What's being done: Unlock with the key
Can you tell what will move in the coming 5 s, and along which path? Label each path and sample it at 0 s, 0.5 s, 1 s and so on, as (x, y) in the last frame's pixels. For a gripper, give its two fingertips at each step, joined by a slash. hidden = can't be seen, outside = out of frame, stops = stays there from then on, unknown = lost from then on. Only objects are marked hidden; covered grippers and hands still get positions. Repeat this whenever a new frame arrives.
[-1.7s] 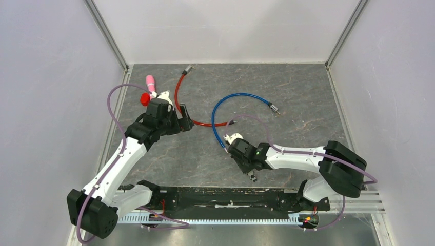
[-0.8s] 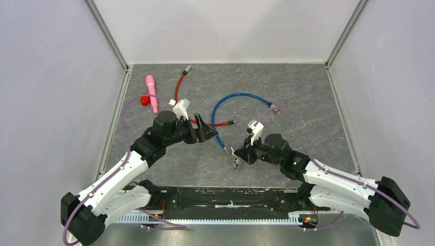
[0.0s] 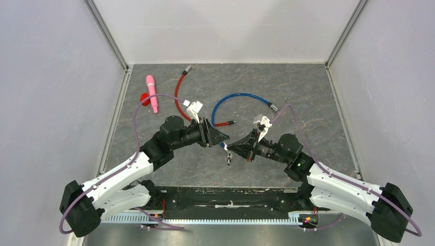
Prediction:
key with figurine keychain: (228, 154) (228, 153) (224, 138) (226, 135) (228, 133) (229, 133) (231, 133) (237, 132) (246, 139) (245, 152) (245, 154)
robot's left gripper: (224, 136)/(229, 137) (229, 138)/(229, 138) (224, 128)/(224, 128) (225, 124)/(225, 124) (229, 123)/(229, 123) (229, 123)/(229, 123) (231, 123)/(231, 123) (225, 121)/(235, 119) (222, 122)/(235, 124) (240, 131)/(250, 136) (249, 133)/(255, 136)
robot's right gripper: (228, 146)/(228, 146) (228, 144)/(228, 144) (231, 143)/(237, 131) (226, 139)/(233, 129) (226, 133)/(230, 128) (228, 131)/(229, 129) (232, 128)/(232, 127) (240, 127)/(240, 127) (253, 130)/(253, 130) (248, 143)/(248, 143) (248, 143)/(248, 143)

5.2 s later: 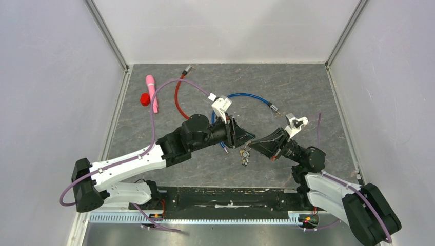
key with figurine keychain: (245, 154) (247, 154) (248, 151) (250, 146) (252, 143) (255, 142) (257, 143) (261, 145) (265, 147) stops
robot's left gripper: (252, 133)/(255, 136) (253, 135)/(253, 135) (253, 136)/(253, 136) (256, 132)/(256, 132) (258, 132)/(258, 132) (255, 132)/(257, 133) (228, 129)/(244, 131) (229, 139)/(244, 139) (231, 152)/(244, 151) (235, 153)/(247, 150) (238, 155)/(249, 151)
robot's right gripper: (249, 143)/(249, 143) (249, 142)/(249, 142) (253, 143)/(251, 138) (255, 141)/(254, 137) (254, 139)/(254, 139) (256, 139)/(256, 139) (255, 137)/(255, 137) (262, 140)/(262, 140) stops

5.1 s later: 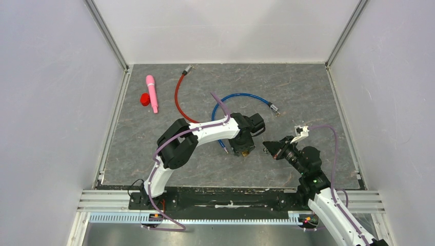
key with figurine keychain: (265, 147) (265, 147) (265, 147) (265, 148) (262, 149) (253, 151) (246, 152) (246, 149) stops
small brass padlock: (243, 150) (243, 150) (242, 150) (241, 151) (235, 148) (236, 141) (238, 134) stops
robot's left gripper: (239, 155)/(248, 152) (239, 155)/(247, 153) (237, 153)/(246, 150) (237, 153)/(243, 151) (233, 149)/(238, 148) (235, 135)/(239, 132) stops
robot's right gripper: (264, 142)/(264, 142) (264, 142)/(264, 142) (264, 142)/(264, 142) (264, 142)/(264, 142) (261, 145)/(261, 145) (251, 149)/(251, 149) (244, 147)/(244, 147) (245, 143)/(245, 143) stops

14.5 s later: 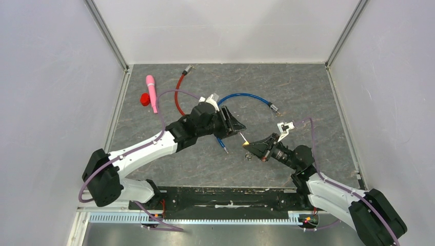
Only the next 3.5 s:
key with figurine keychain: (249, 153) (248, 155) (246, 157) stops
small brass padlock: (244, 140) (244, 142) (243, 144) stops
robot's left gripper: (238, 131)/(245, 127) (246, 132)/(248, 131) (244, 138)/(245, 138) (241, 139)/(241, 139) (236, 131)/(245, 132) (209, 109)/(226, 108) (140, 110)/(162, 103) (127, 126)/(149, 119)
robot's right gripper: (244, 145)/(244, 145) (244, 145)/(244, 145) (244, 150)/(244, 150) (246, 152)/(253, 152) (254, 146)/(265, 144) (279, 126)/(298, 127) (310, 123)/(334, 130) (310, 126)/(334, 134)

